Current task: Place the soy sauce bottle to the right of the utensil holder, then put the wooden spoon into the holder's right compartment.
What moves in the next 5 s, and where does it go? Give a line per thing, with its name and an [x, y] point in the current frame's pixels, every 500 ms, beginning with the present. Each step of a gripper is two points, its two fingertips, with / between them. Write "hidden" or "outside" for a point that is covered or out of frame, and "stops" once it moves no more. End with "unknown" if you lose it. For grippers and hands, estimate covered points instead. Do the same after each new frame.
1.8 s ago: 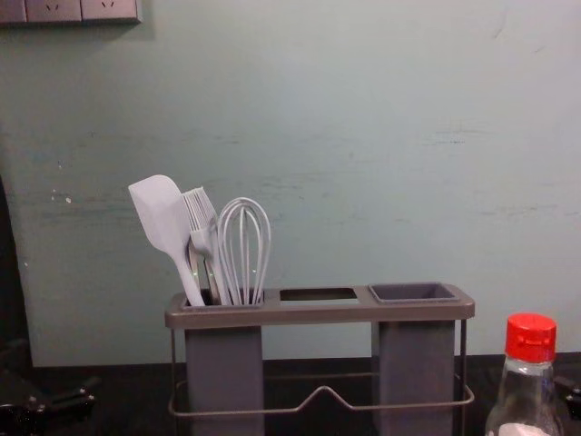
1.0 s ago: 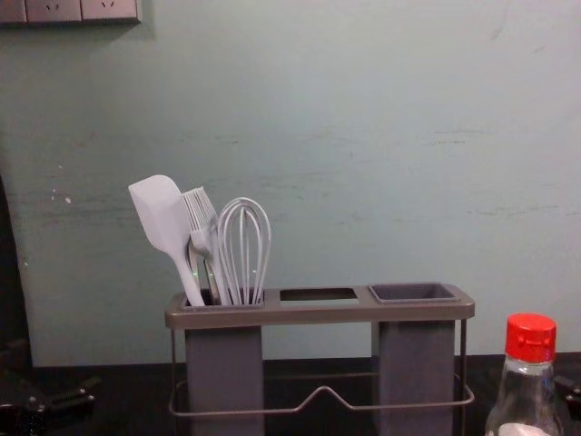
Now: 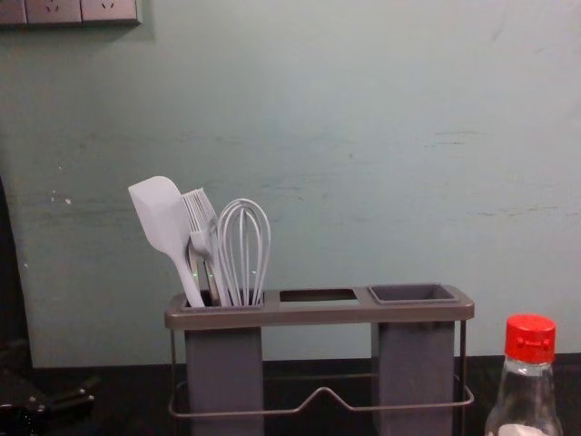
soy sauce bottle with red cap: [526, 400] [526, 400] [526, 400] [528, 397] [535, 390] [542, 383] [553, 373] [548, 369] [540, 367] [528, 364] [516, 367]
right gripper: outside outside outside [495, 360]/[556, 326] [508, 343]/[563, 320] [521, 325]/[570, 314] [532, 306]/[578, 298] [528, 301]/[573, 293] [520, 299]/[565, 291] [509, 296]/[555, 288] [497, 300]/[541, 292]

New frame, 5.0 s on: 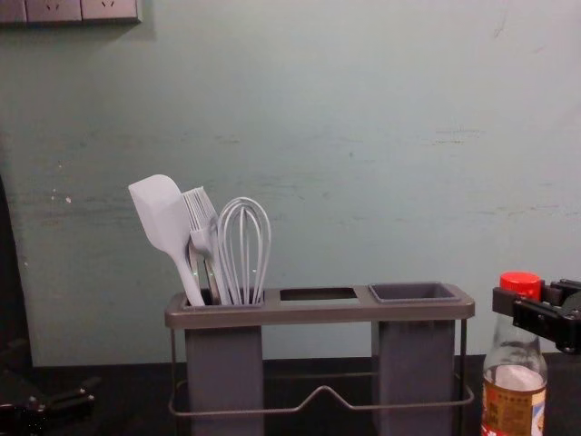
right gripper: [497, 300]/[541, 292] [499, 296]/[547, 279] [539, 310]/[568, 290] outside outside [517, 434]/[556, 431] outside outside outside outside outside

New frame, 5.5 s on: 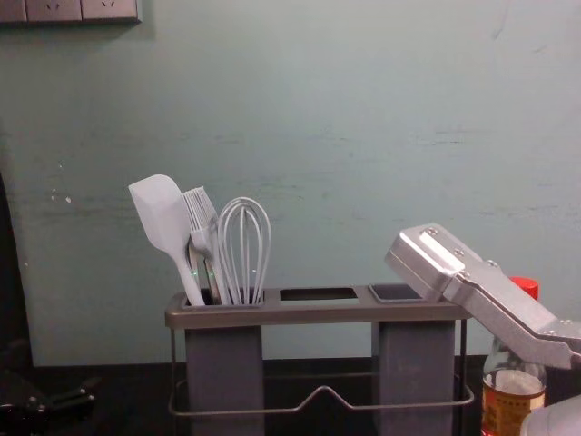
wooden spoon: hidden hidden hidden hidden hidden [404, 398] [482, 327] [487, 255] [474, 201] [435, 173] [400, 149]
right gripper: outside outside outside outside outside [349, 391]/[422, 366] [392, 277]/[466, 242] [404, 194]/[479, 161] [399, 135]/[475, 106] [372, 113]/[445, 88] [347, 94]/[418, 72]

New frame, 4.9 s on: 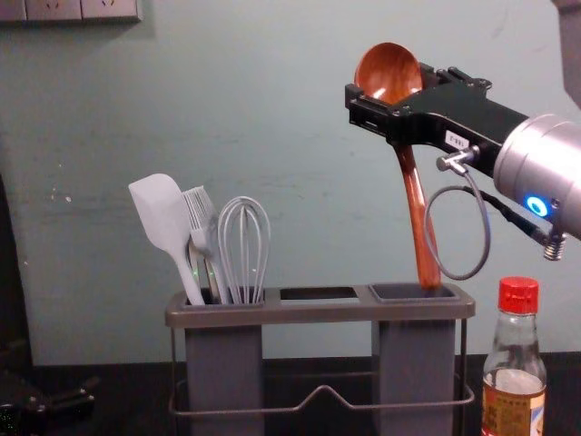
wooden spoon: [403, 151] [395, 161] [388, 189] [388, 208] [391, 224] [400, 242] [405, 265] [411, 279] [407, 293] [386, 296] [386, 296]
right gripper: [350, 95]/[421, 74] [344, 106]/[413, 84] [338, 133]/[405, 111] [337, 153]/[404, 130] [340, 170]/[407, 147] [351, 189]/[419, 166] [357, 213]/[425, 190] [365, 225]/[435, 201] [367, 228]/[440, 202] [370, 217]/[448, 191] outside

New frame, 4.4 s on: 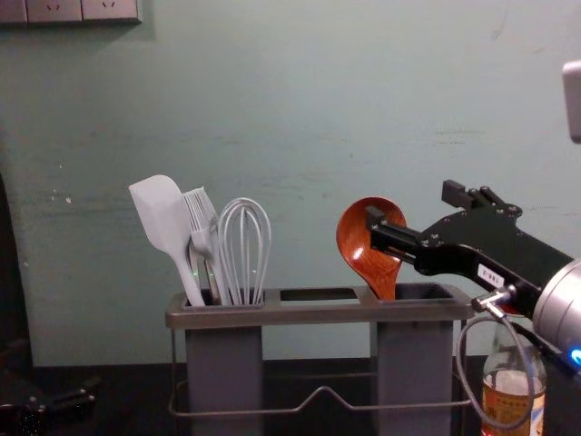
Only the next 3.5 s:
right gripper: [370, 217]/[448, 191] outside outside outside [548, 342]/[579, 313] [549, 364]/[579, 334] [550, 378]/[579, 346] [550, 377]/[579, 345]

